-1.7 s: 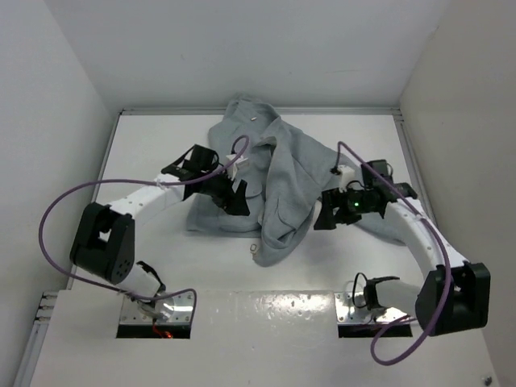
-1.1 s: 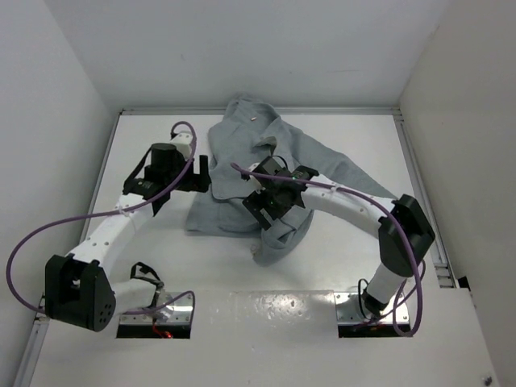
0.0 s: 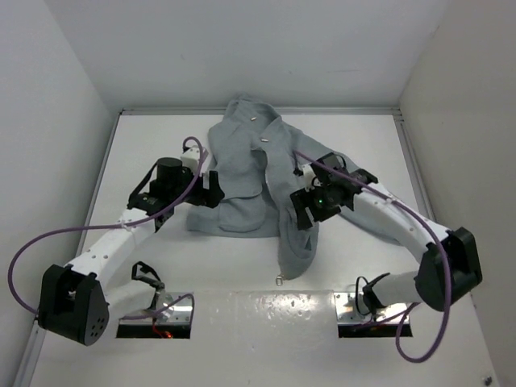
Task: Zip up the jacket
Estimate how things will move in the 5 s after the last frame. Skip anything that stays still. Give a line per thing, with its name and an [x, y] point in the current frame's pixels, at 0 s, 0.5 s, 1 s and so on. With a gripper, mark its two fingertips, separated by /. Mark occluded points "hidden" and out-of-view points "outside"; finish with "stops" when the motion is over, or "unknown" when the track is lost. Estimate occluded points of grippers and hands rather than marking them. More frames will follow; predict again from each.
robot's left gripper: [201, 187]/[223, 194] [189, 178]/[216, 181] [176, 177]/[203, 176] [170, 184]/[197, 182] [192, 193]/[215, 197] [208, 207]/[226, 216] [250, 206]/[269, 219] [250, 218]/[270, 225] [252, 226]/[277, 233] [267, 225]/[268, 225] [264, 218]/[264, 218]
robot's right gripper: [299, 228]/[317, 219] [289, 254]/[311, 237] [276, 262]/[300, 248] [293, 264]/[296, 262] [287, 250]/[288, 250] [290, 229]/[291, 229] [303, 228]/[304, 227] [315, 225]/[315, 225] [315, 225]/[315, 225] [315, 225]/[316, 225] [293, 216]/[293, 216]

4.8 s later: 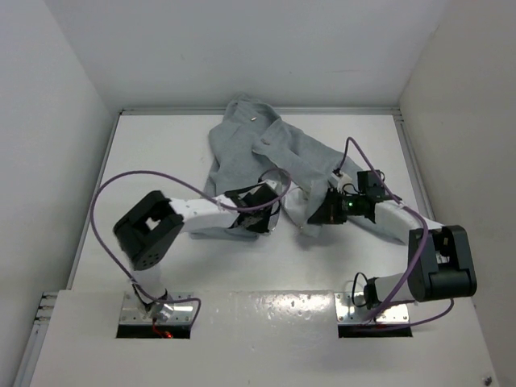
gray jacket: [284, 177] [284, 173] [285, 173] [286, 176] [287, 178] [287, 177] [286, 170] stops
robot's left gripper: [263, 228]/[263, 228] [265, 208]/[265, 209] [257, 194]/[257, 194] [245, 200]/[246, 200] [243, 200]/[243, 200] stops
robot's right gripper: [309, 221]/[309, 221] [284, 209]/[284, 209] [284, 216]/[285, 216] [309, 243]/[314, 238] [310, 259]/[328, 246] [311, 261]/[330, 249] [294, 208]/[315, 198] [318, 206]/[341, 190] [328, 238]/[349, 223] [318, 230]/[337, 216] [321, 222]/[324, 220]

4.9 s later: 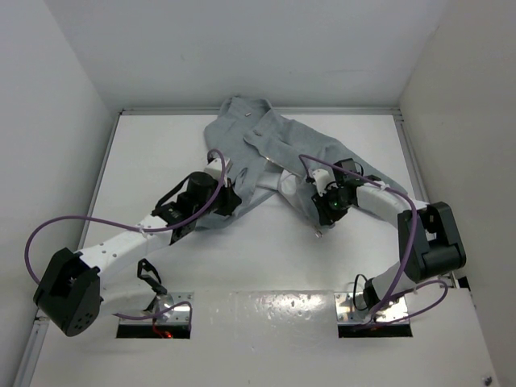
robot's left gripper: [239, 199]/[240, 199] [241, 205]/[242, 205] [247, 197]/[248, 197] [249, 194]/[249, 194] [252, 190]/[252, 190] [255, 185]/[255, 186] [258, 188]/[259, 188] [260, 190]/[260, 190] [258, 188]/[258, 188] [259, 190]/[259, 190] [259, 192]/[260, 192]
robot's right gripper: [321, 223]/[325, 219] [301, 210]/[301, 210] [282, 185]/[282, 185] [288, 197]/[288, 195] [282, 198]/[282, 197] [278, 199]/[278, 198] stops

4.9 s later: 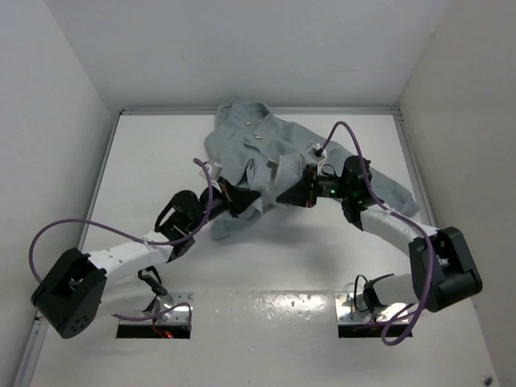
gray jacket: [286, 166] [286, 166] [286, 166] [286, 166] [286, 167] [286, 167] [286, 169] [287, 171] [288, 175] [289, 181] [289, 185]
robot's left gripper: [259, 192]/[260, 192] [259, 184]/[259, 184] [259, 186]/[259, 186] [259, 188]/[259, 188] [259, 191]/[260, 191] [261, 196]/[261, 196] [260, 198]/[261, 199] [265, 205]/[265, 206] [266, 214]/[267, 215] [267, 243]/[267, 243] [265, 251]/[265, 251]
robot's right gripper: [277, 197]/[277, 196] [277, 197]/[277, 197] [277, 197]/[277, 196] [278, 197]/[278, 196] [278, 195]/[278, 195] [278, 195]/[278, 195] [280, 200]/[280, 199] [280, 197]/[280, 197] [283, 211]/[283, 210] [287, 227]/[290, 222] [300, 233]/[304, 225]

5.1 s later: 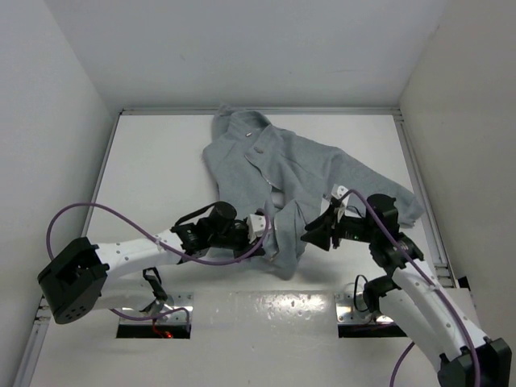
robot's left gripper: [265, 252]/[265, 252] [264, 250]/[265, 251] [266, 243]/[266, 244] [267, 241]/[268, 241] [268, 239]/[269, 239] [268, 238]/[269, 238] [268, 239]/[268, 239] [265, 242]/[266, 242] stops
robot's right gripper: [300, 236]/[303, 228] [289, 279]/[289, 272] [276, 278]/[279, 269] [270, 265]/[276, 257] [269, 253]/[272, 250] [269, 251]/[270, 251] [275, 257]/[279, 246] [285, 254]/[287, 235] [277, 270]/[273, 253] [264, 276]/[257, 267] [262, 264]/[256, 259]

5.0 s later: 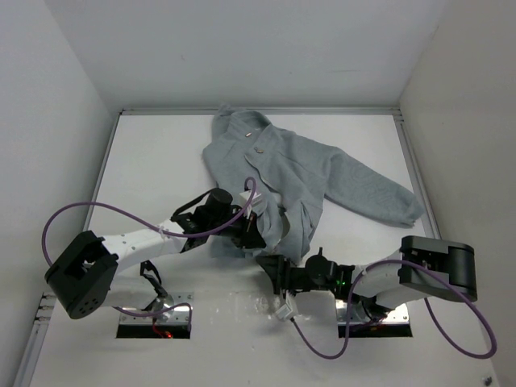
robot's left gripper: [265, 244]/[265, 244] [265, 243]/[266, 243] [266, 242]/[266, 242] [266, 241]/[266, 241] [268, 239]/[268, 239] [272, 240]/[272, 240] [269, 240]/[269, 240] [259, 240]/[259, 241] [248, 237]/[260, 253] [272, 225]/[288, 241] [278, 222]/[297, 236]
robot's right gripper: [262, 264]/[256, 260] [267, 259]/[259, 256] [263, 255]/[262, 255] [259, 246]/[258, 246] [266, 235]/[266, 234] [281, 226]/[282, 226] [284, 221]/[284, 220] [285, 211]/[285, 210] [289, 200]/[290, 200] [285, 201]/[285, 201] [285, 200]/[285, 200]

